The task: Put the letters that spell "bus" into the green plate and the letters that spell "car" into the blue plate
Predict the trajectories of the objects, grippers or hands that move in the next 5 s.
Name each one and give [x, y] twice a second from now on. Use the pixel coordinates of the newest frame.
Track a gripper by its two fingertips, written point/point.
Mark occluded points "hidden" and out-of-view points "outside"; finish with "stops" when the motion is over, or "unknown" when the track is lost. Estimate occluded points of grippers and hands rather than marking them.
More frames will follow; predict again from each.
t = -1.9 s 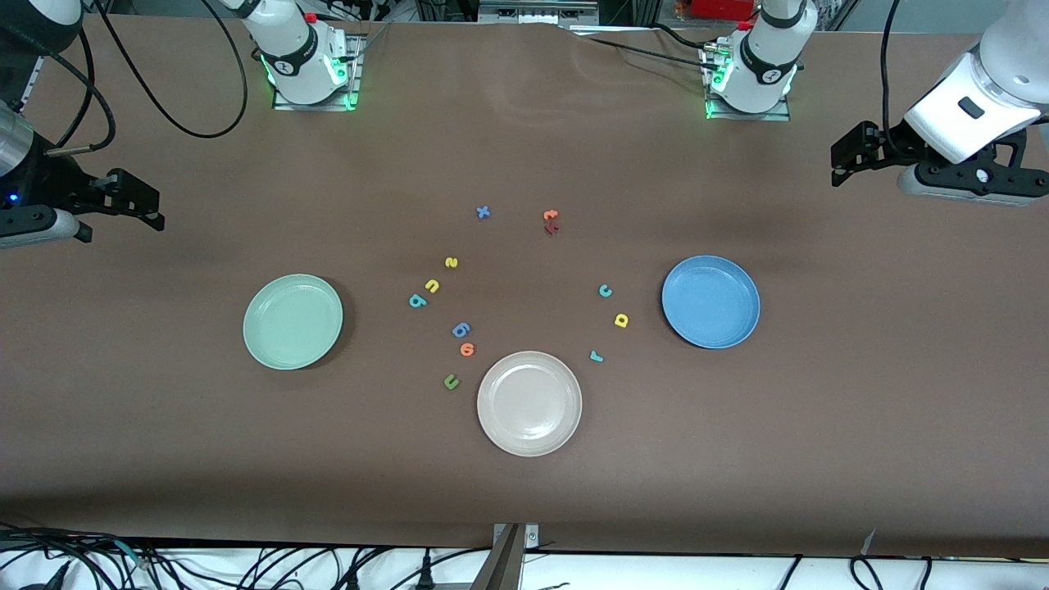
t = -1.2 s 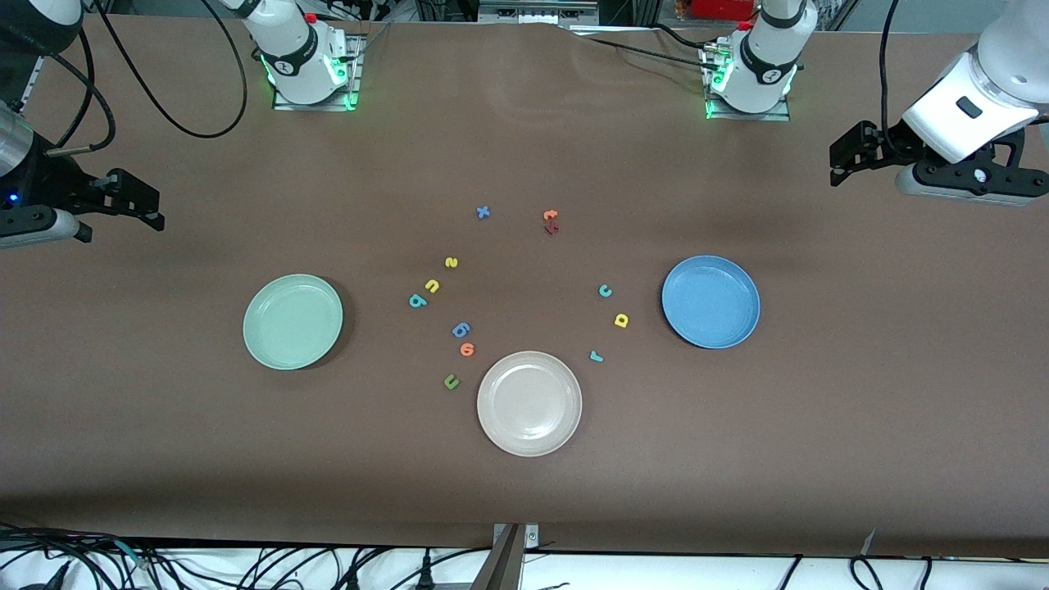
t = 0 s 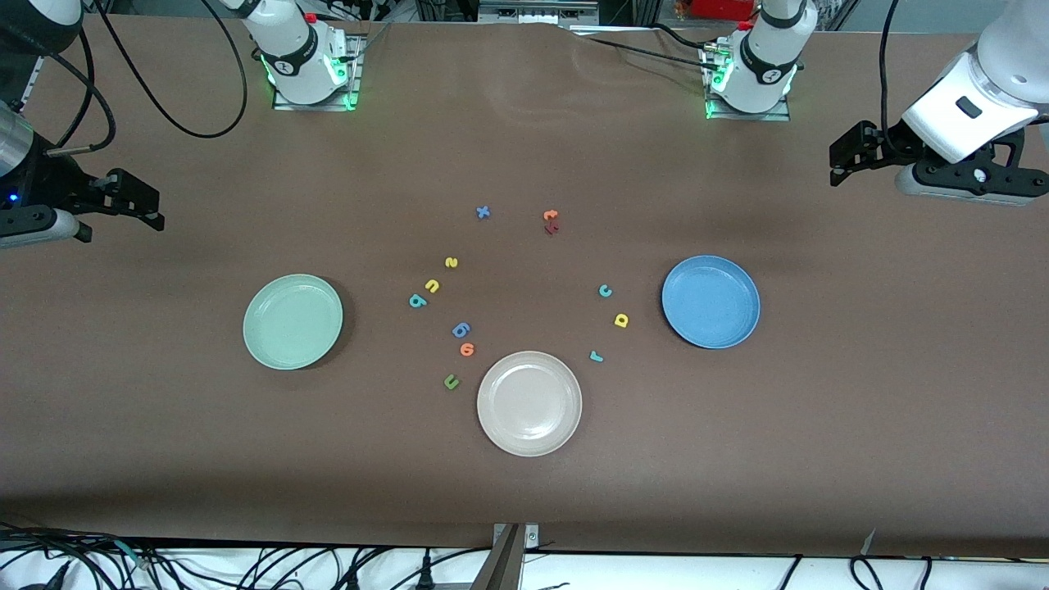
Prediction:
robot's left gripper: [835, 179]/[902, 187] [835, 179]/[902, 187] [835, 179]/[902, 187] [832, 179]/[900, 187] [832, 179]/[900, 187] [817, 185]/[883, 194] [742, 252]/[798, 266] [665, 315]/[711, 330] [609, 318]/[651, 332] [610, 320]/[646, 332] [606, 311]/[637, 322]
robot's right gripper: [93, 236]/[159, 226] [93, 236]/[159, 226] [93, 236]/[159, 226] [92, 236]/[158, 226] [90, 236]/[156, 226] [90, 236]/[156, 226] [90, 236]/[156, 226] [90, 236]/[156, 226] [90, 236]/[156, 226] [109, 247]/[172, 237] [143, 264]/[204, 255]

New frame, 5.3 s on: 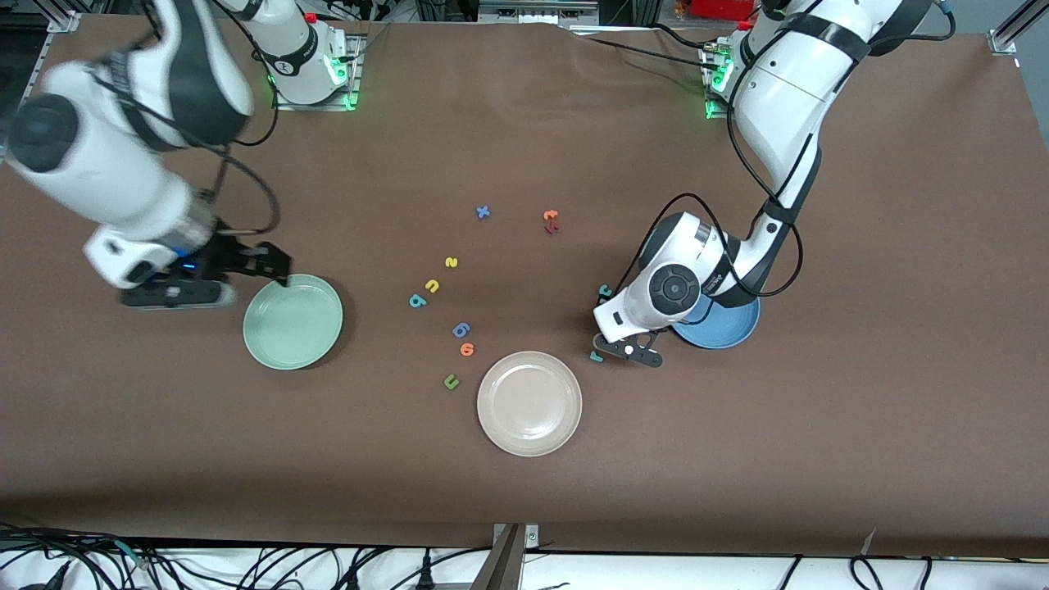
yellow letter u: [433, 285] [433, 285] [433, 285] hidden hidden hidden hidden hidden hidden hidden [305, 316]
robot's left gripper: [609, 313]/[634, 322] [616, 317]/[628, 321] [662, 310]/[675, 314] [687, 308]/[710, 314] [621, 284]/[663, 294] [600, 279]/[636, 290] [594, 278]/[620, 287] [594, 283]/[615, 290] [599, 286]/[610, 290] [646, 291]/[659, 295] [695, 290]/[708, 295]
robot's right gripper: [233, 285]/[288, 283] [335, 290]/[379, 299] [405, 280]/[438, 298] [414, 281]/[442, 298] [416, 282]/[442, 298] [426, 290]/[435, 296] [427, 295]/[436, 300] [342, 302]/[354, 304] [288, 312]/[300, 311] [288, 320]/[317, 318] [325, 303]/[368, 309]

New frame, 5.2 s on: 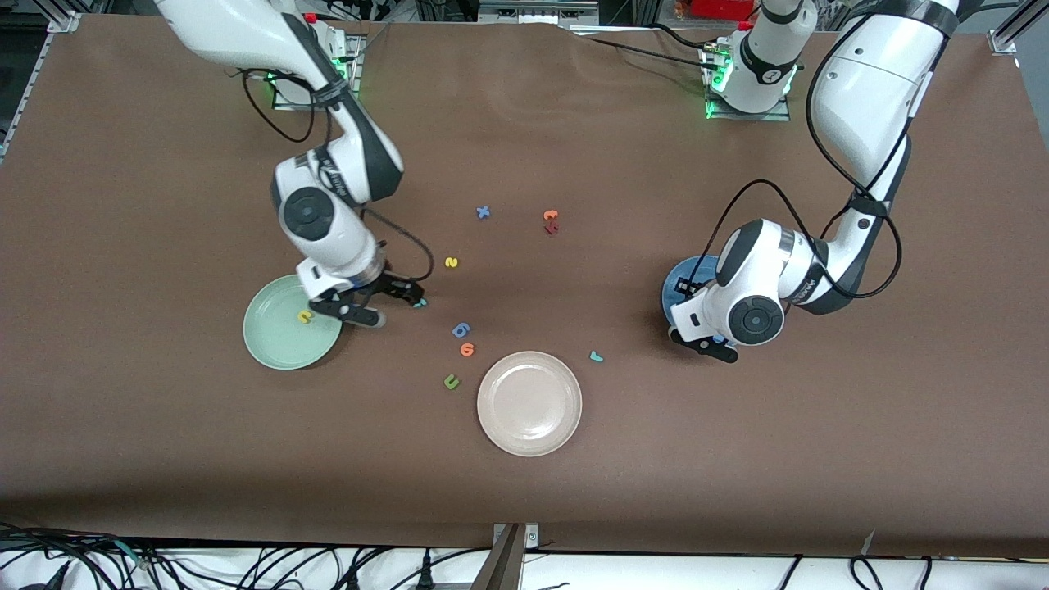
yellow letter s: [451, 262] hidden hidden hidden hidden [451, 262] hidden hidden [290, 306] stops
robot's left gripper: [691, 287]/[711, 294] [666, 294]/[707, 311] [620, 325]/[663, 341] [590, 345]/[631, 359] [576, 343]/[614, 361] [582, 347]/[605, 359] [589, 352]/[601, 359] [611, 349]/[622, 355] [684, 315]/[697, 321] [699, 286]/[710, 292] [690, 279]/[720, 294]
robot's right gripper: [371, 291]/[412, 301] [433, 268]/[471, 278] [436, 267]/[473, 275] [444, 272]/[466, 276] [444, 272]/[466, 275] [447, 267]/[472, 269] [452, 266]/[467, 267] [414, 287]/[429, 287] [313, 309]/[329, 306] [283, 314]/[298, 310] [272, 317]/[307, 309]

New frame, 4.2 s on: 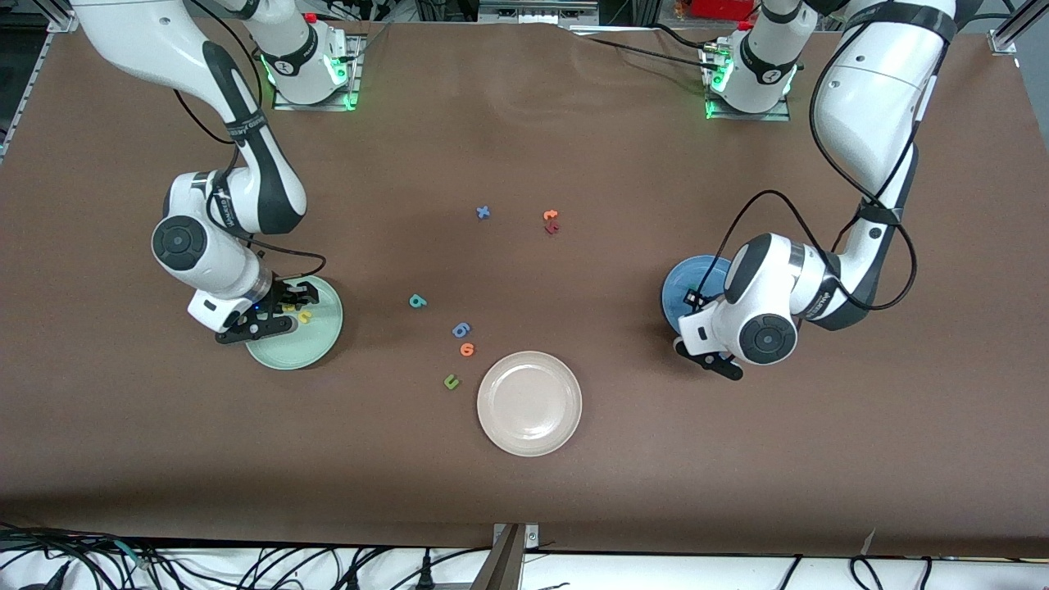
robot's left gripper: [702, 302]/[714, 307] [695, 281]/[712, 290] [688, 280]/[727, 300] [715, 283]/[762, 303] [802, 235]/[864, 251] [892, 224]/[959, 233] [857, 210]/[922, 220] [871, 217]/[936, 225] [866, 214]/[932, 222] [864, 205]/[929, 211] [862, 204]/[929, 209]
robot's right gripper: [283, 311]/[299, 308] [282, 315]/[301, 310] [267, 316]/[306, 308] [355, 302]/[392, 307] [396, 297]/[430, 305] [395, 298]/[428, 307] [404, 293]/[435, 307] [408, 293]/[438, 306] [406, 294]/[435, 308] stops

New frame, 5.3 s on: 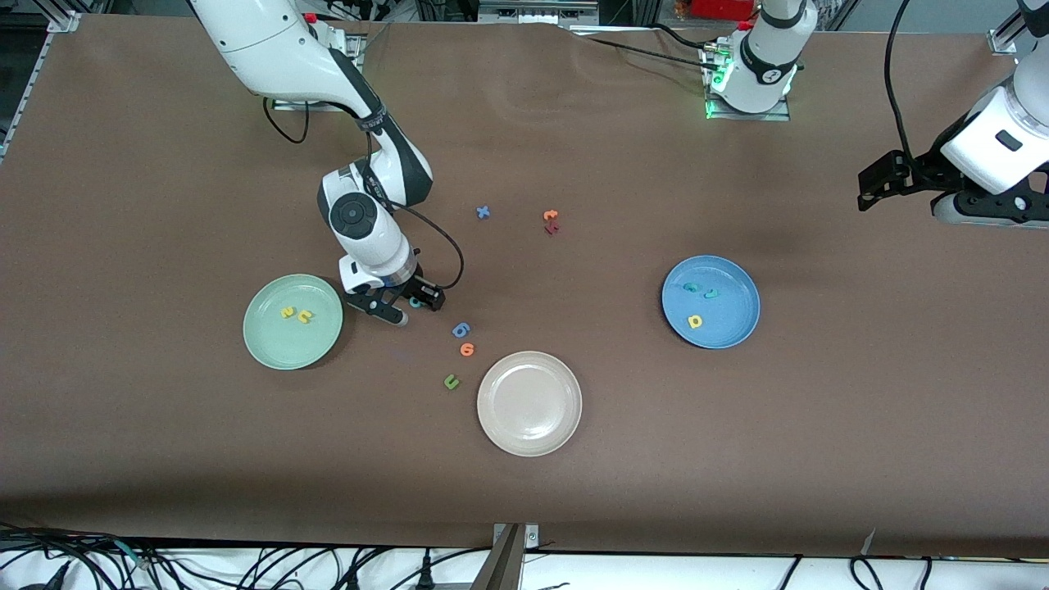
teal letter b: [416, 300] [416, 300] [416, 300] [416, 302] [406, 308] [397, 311] hidden [288, 323] stops
robot's right gripper: [409, 296]/[434, 307] [410, 297]/[433, 307] [410, 297]/[433, 307] [410, 299]/[431, 308] [408, 305]/[423, 311] [351, 313]/[368, 316] [270, 315]/[288, 313] [272, 320]/[301, 317] [211, 306]/[263, 300] [127, 249]/[191, 243] [86, 245]/[153, 242]

